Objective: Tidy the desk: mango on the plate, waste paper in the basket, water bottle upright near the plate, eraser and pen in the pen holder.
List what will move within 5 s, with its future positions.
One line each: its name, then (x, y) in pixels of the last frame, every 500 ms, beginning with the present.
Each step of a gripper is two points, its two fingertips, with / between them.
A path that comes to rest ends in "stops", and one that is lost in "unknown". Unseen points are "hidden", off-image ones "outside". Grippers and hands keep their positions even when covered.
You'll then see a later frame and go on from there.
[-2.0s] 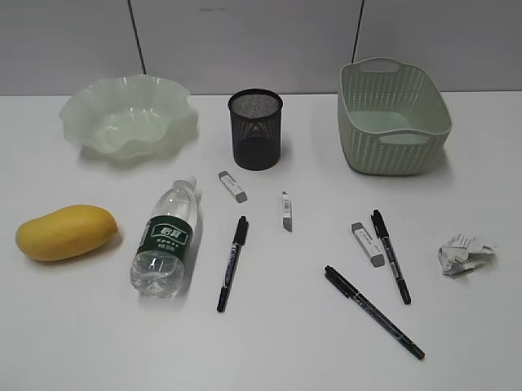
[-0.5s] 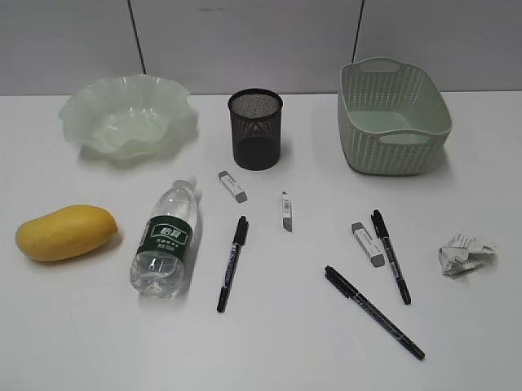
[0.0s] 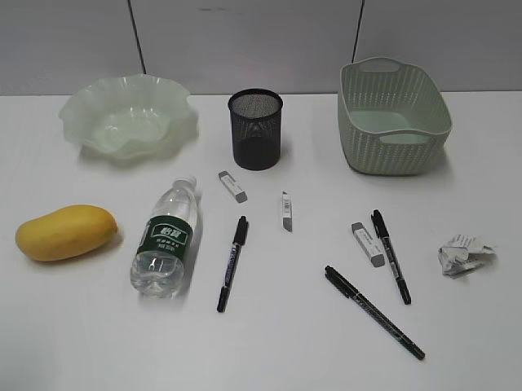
yellow mango: (66, 232) (66, 232) (66, 232) (66, 232) (64, 231) (61, 229) (59, 227) (70, 166) (81, 106) (92, 45) (104, 86)
robot's left gripper: outside outside (27, 165)/(33, 204) (56, 183)/(59, 216) (57, 201)/(61, 233) (55, 210)/(59, 241) (56, 212)/(61, 242) (38, 190)/(43, 221) (26, 52)/(62, 72) (69, 42)/(108, 38) (84, 84)/(120, 80)

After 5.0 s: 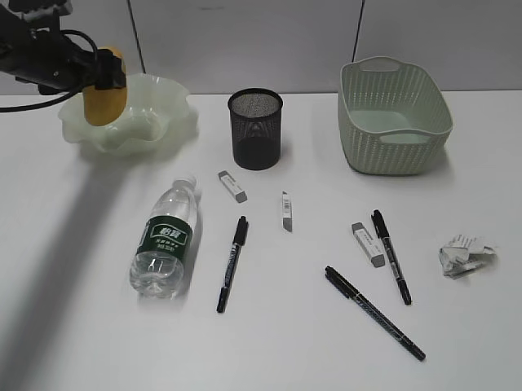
yellow mango: (104, 86) (110, 90) (138, 114) stops
robot's left gripper: (84, 84)/(120, 80) (88, 89)/(125, 84) (84, 62)/(117, 47) (79, 29)/(112, 19) outside/(34, 38) outside outside outside stops

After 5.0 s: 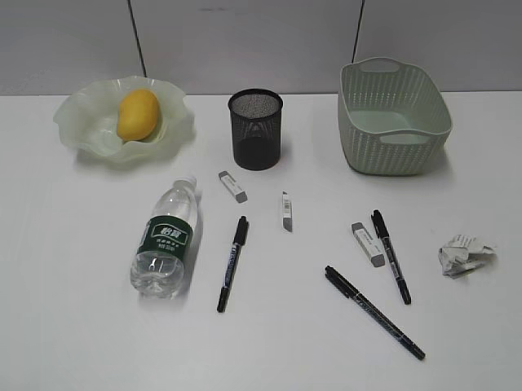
crumpled paper: (465, 255) (465, 255) (465, 255) (464, 255) (464, 255) (463, 255) (464, 257) (470, 217) (483, 125) (441, 58) (409, 93)
robot's right gripper: outside outside outside (498, 222)/outside (460, 242)/(506, 243) (447, 243)/(480, 242) (455, 249)/(478, 248) (469, 242)/(471, 242) (480, 120)/(481, 120) (436, 27)/(437, 27) (393, 93)/(401, 93)

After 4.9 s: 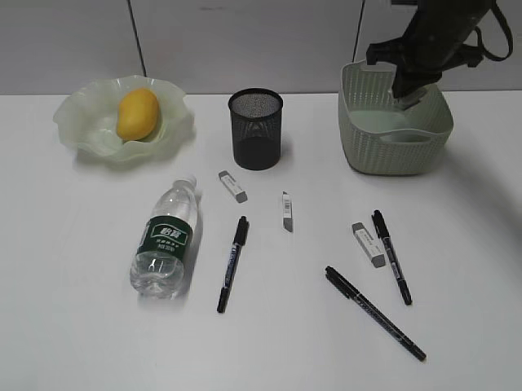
robot's left gripper: outside outside outside outside outside outside outside outside (65, 156)/(111, 159) (144, 183)/(196, 184) (144, 233)/(193, 235)
robot's right gripper: (398, 89)/(401, 89) (376, 78)/(419, 79) (399, 19)/(443, 18) (471, 12)/outside outside outside outside stops

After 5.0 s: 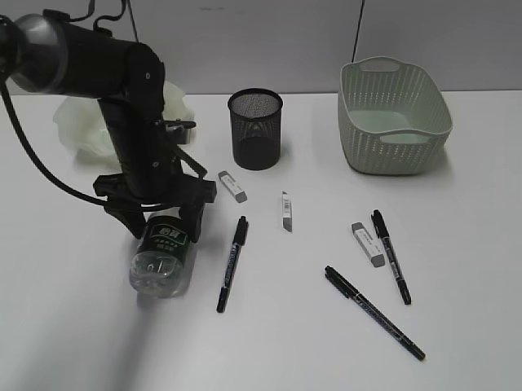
water bottle with green label: (166, 239) (153, 234) (91, 162) (33, 132) (43, 163) (63, 161) (65, 162) (63, 167) stops
robot's left gripper: (144, 233)/(193, 235) (146, 219)/(180, 223) (98, 139)/(136, 143) (9, 115)/(48, 114) (23, 153)/(62, 159) (53, 147)/(87, 152) (46, 151)/(92, 158) (2, 152)/(56, 160) outside/(2, 141) outside outside

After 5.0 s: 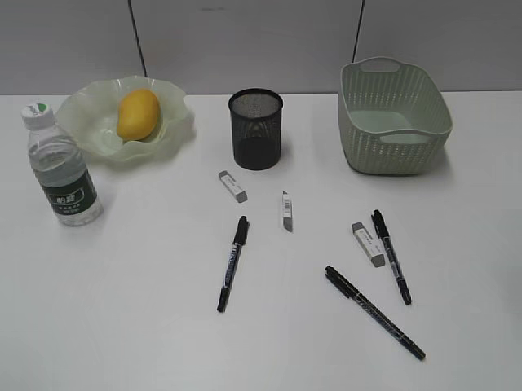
black marker pen: (391, 257) (391, 257) (391, 257) (391, 257) (391, 257) (392, 257) (393, 257) (386, 218) (354, 65) (286, 60) (252, 86)
robot's right gripper: outside (456, 142)/(500, 141) (391, 182)/(427, 181) (376, 198)/(404, 197) (371, 219)/(398, 216) (370, 219)/(395, 215) (374, 222)/(394, 219) (368, 193)/(378, 192) outside/(359, 0) outside (240, 33)/(249, 31)

